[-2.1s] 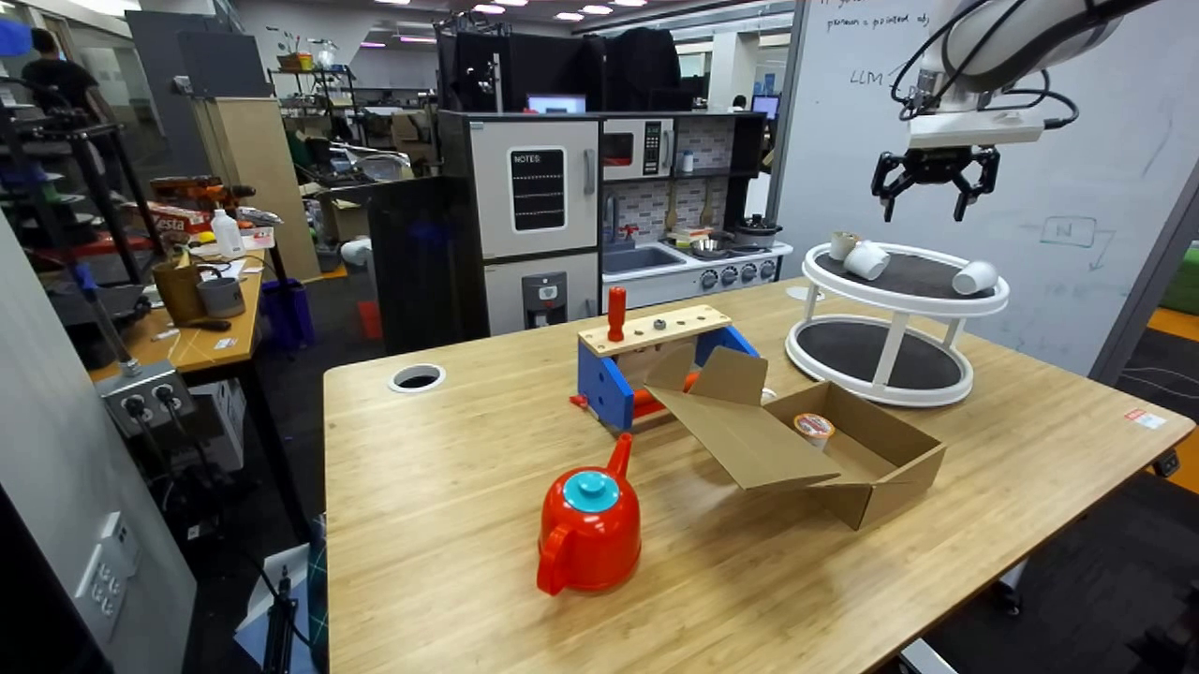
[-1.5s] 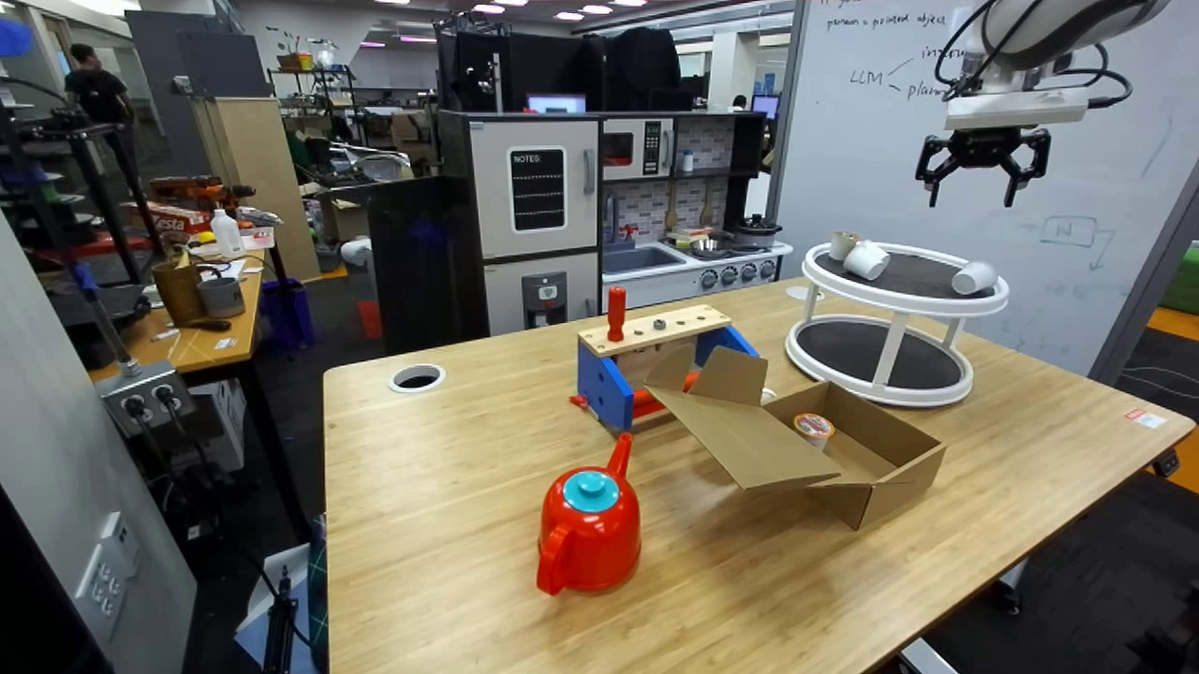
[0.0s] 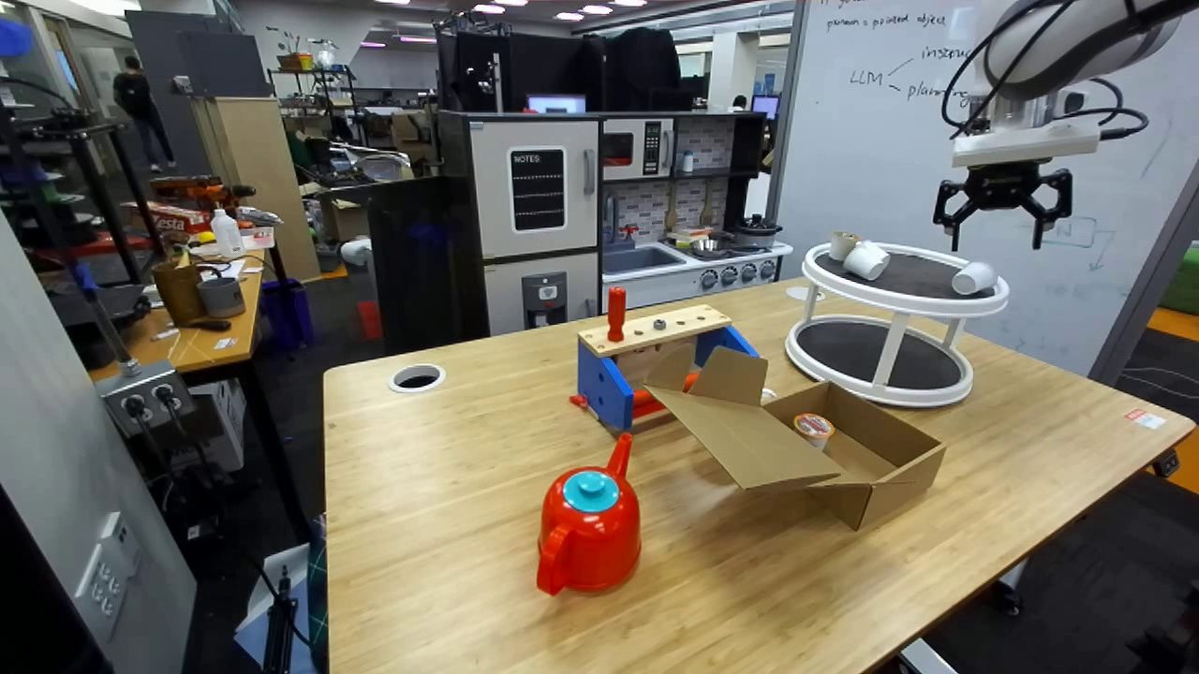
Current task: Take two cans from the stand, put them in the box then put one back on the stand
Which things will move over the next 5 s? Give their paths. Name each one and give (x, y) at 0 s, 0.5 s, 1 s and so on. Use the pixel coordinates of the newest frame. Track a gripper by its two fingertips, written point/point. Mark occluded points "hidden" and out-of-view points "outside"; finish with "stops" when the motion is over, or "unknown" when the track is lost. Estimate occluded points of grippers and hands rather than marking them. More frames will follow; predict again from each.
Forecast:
white coffee pod: (972, 279) (972, 279) (972, 279) (972, 279) (972, 279) (972, 279) (977, 280) (981, 281) (985, 283) (971, 272) (971, 244)
gripper: (1033, 248)/(959, 250) (1029, 276)/(956, 280) (1025, 275)/(954, 279) (1027, 275)/(955, 279) (1019, 270)/(950, 273) (1016, 268)/(947, 271) (1020, 268)/(950, 273) (1013, 277)/(960, 280) (998, 283)/(974, 285) (984, 274)/(963, 276) (987, 235)/(966, 238)

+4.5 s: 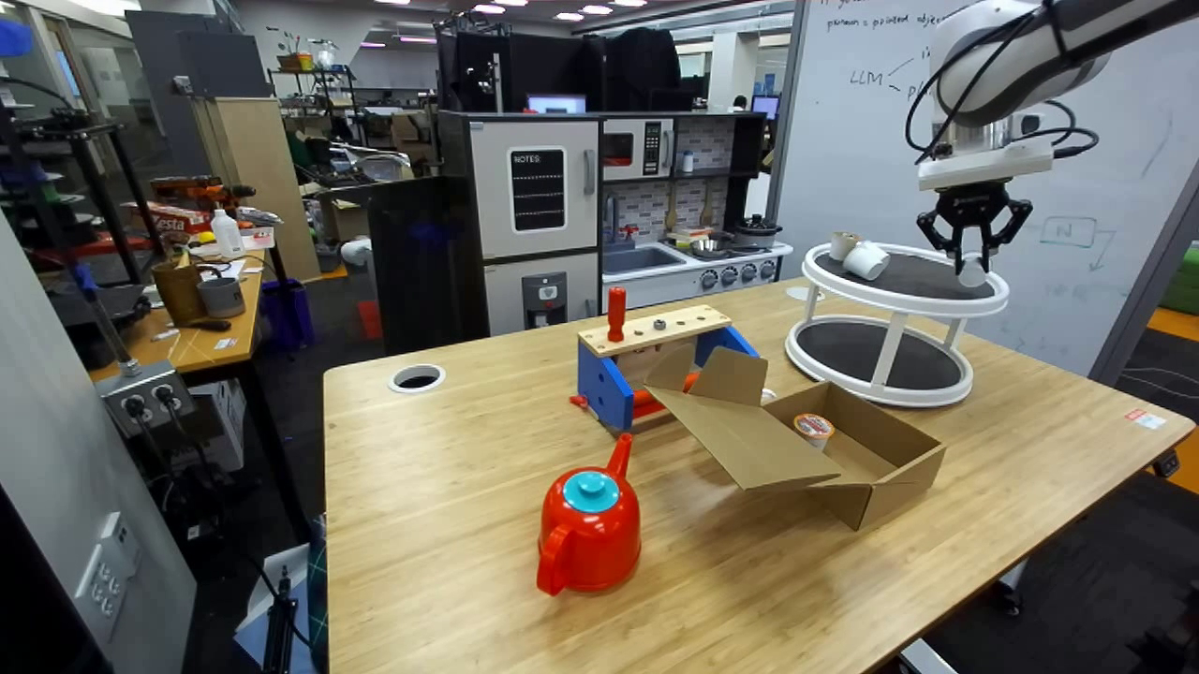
white coffee pod: (970, 271) (971, 242) (972, 212) (975, 230) (963, 245) (925, 244) (887, 244) (873, 242) (892, 241) (908, 246) (896, 244)
gripper: (984, 272)/(962, 274) (988, 232)/(966, 235) (988, 210)/(967, 214) (996, 233)/(978, 237) (977, 246)/(964, 251) (909, 252)/(896, 255) (889, 251)/(874, 253) (887, 245)/(871, 246) (903, 245)/(888, 244) (924, 249)/(909, 248) (917, 246)/(901, 246)

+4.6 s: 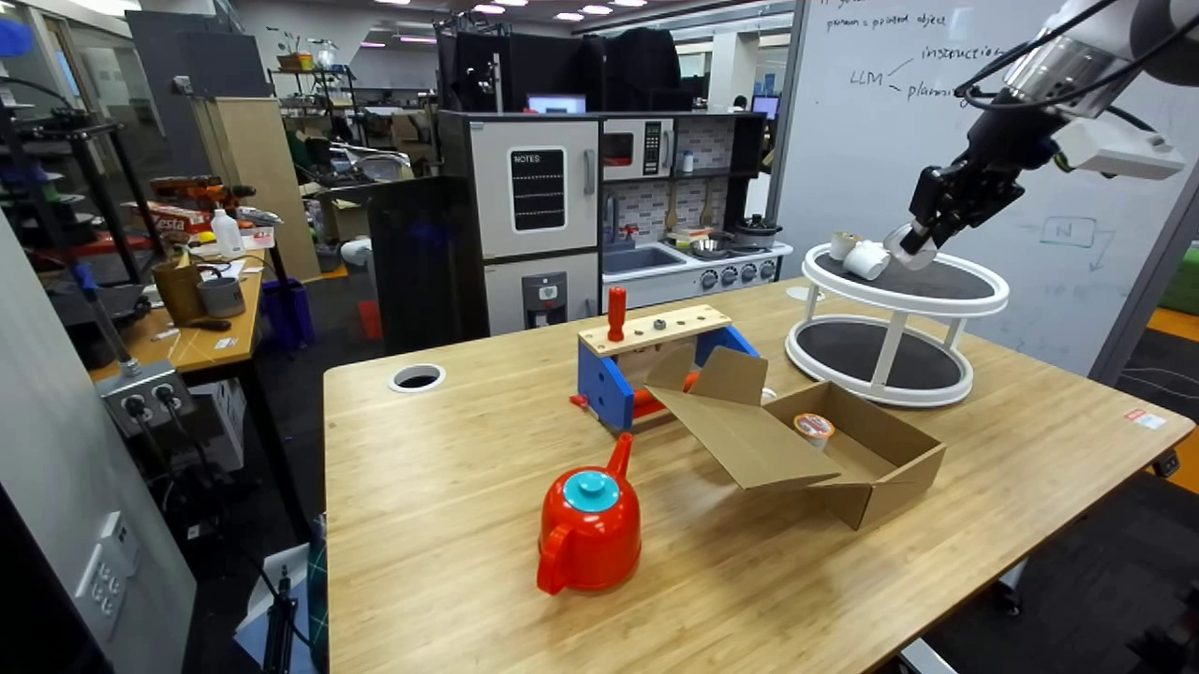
white coffee pod: (911, 247) (889, 245) (826, 262) (841, 274) (863, 313) (875, 346) (881, 353) (881, 361) (884, 372) (892, 389) (891, 407)
gripper: (924, 249)/(909, 249) (902, 245)/(887, 244) (837, 264)/(822, 262) (854, 278)/(839, 276) (872, 314)/(856, 312) (893, 351)/(877, 350) (890, 360)/(874, 360) (902, 360)/(886, 362) (894, 369)/(878, 371) (908, 391)/(892, 394) (909, 412)/(893, 415)

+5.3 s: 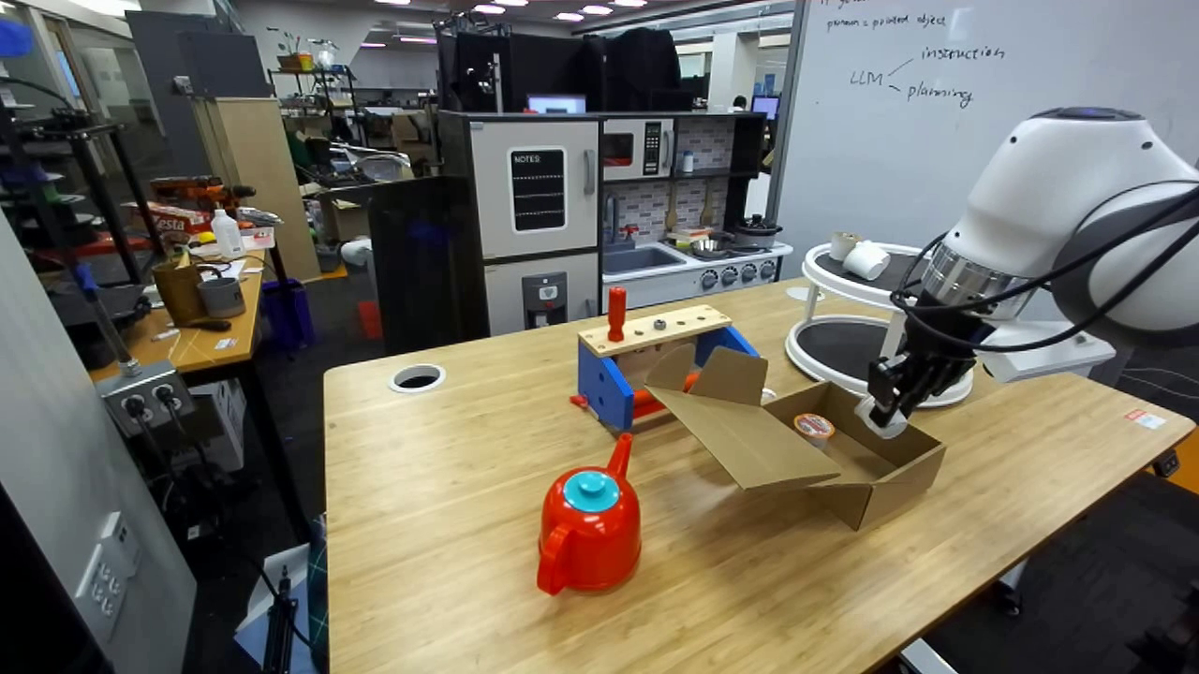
white coffee pod: (881, 416) (872, 421) (886, 425) (891, 430) (897, 438) (875, 462) stops
gripper: (894, 418)/(878, 421) (886, 424)/(870, 427) (898, 425)/(882, 429) (904, 431)/(888, 435) (911, 438)/(892, 443) (916, 411)/(869, 422) (912, 365)/(858, 372) (912, 366)/(858, 373) (894, 366)/(843, 376) (890, 367)/(842, 381) (869, 348)/(825, 368)

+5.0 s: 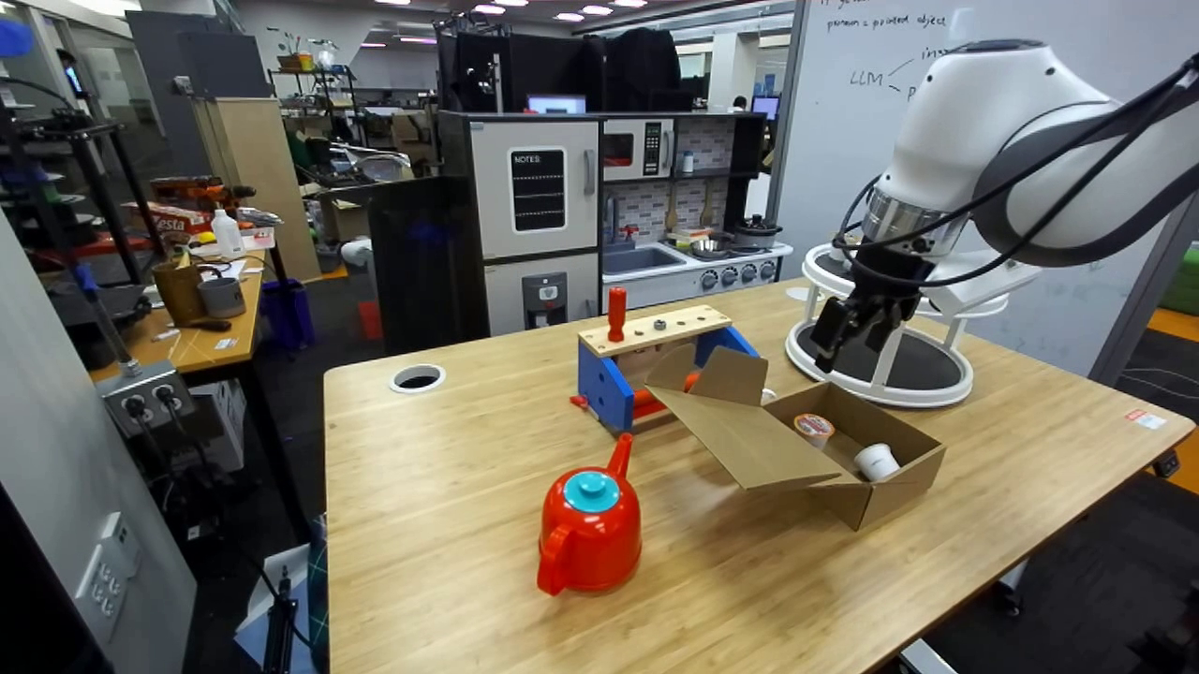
gripper: (869, 348)/(825, 368) (874, 374)/(832, 400) (868, 387)/(828, 413) (853, 394)/(819, 420) (845, 387)/(811, 412) (845, 397)/(812, 422) (848, 409)/(815, 436) (847, 412)/(815, 439) (844, 408)/(811, 435) (843, 416)/(812, 444) (833, 425)/(809, 447)

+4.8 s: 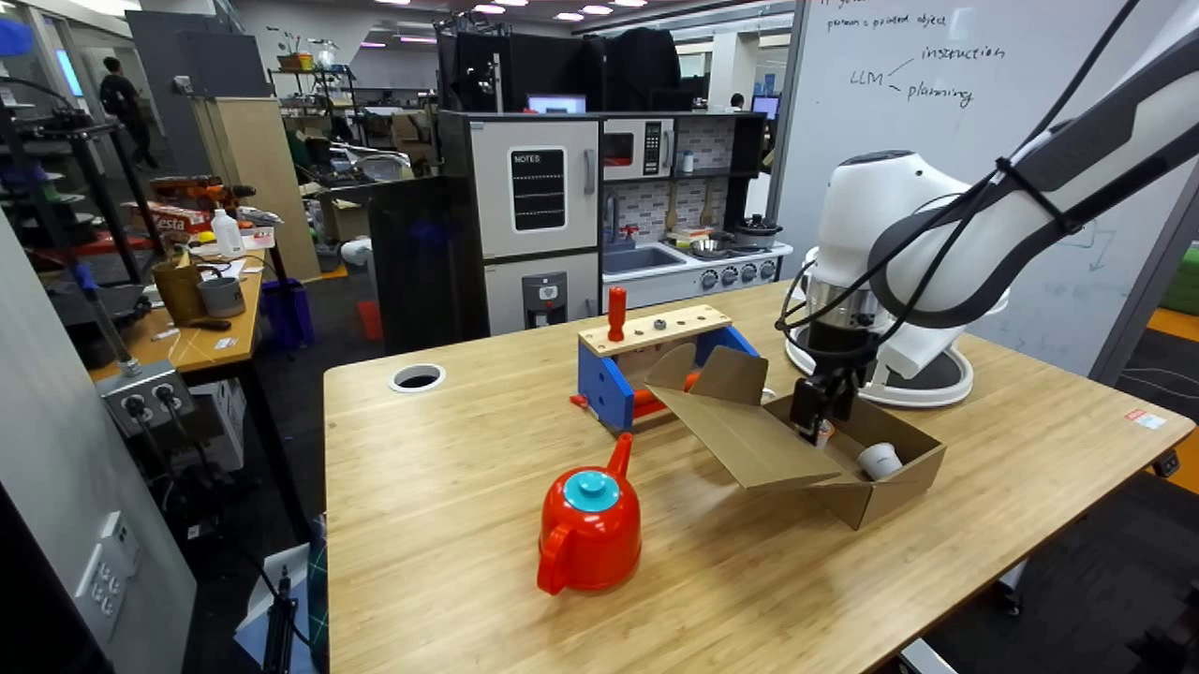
white coffee pod with orange lid: (813, 433) (810, 432) (813, 429) (815, 415) (819, 397) (836, 355) (849, 311) (849, 251) (877, 232) (894, 236) (930, 263)
gripper: (838, 419)/(808, 446) (826, 425)/(812, 438) (817, 424)/(815, 425) (820, 418)/(819, 419) (827, 389)/(826, 390) (845, 346)/(843, 347) (864, 306)/(863, 306) (865, 240)/(864, 240) (892, 227)/(890, 228) (907, 230)/(905, 230) (947, 259)/(945, 259)

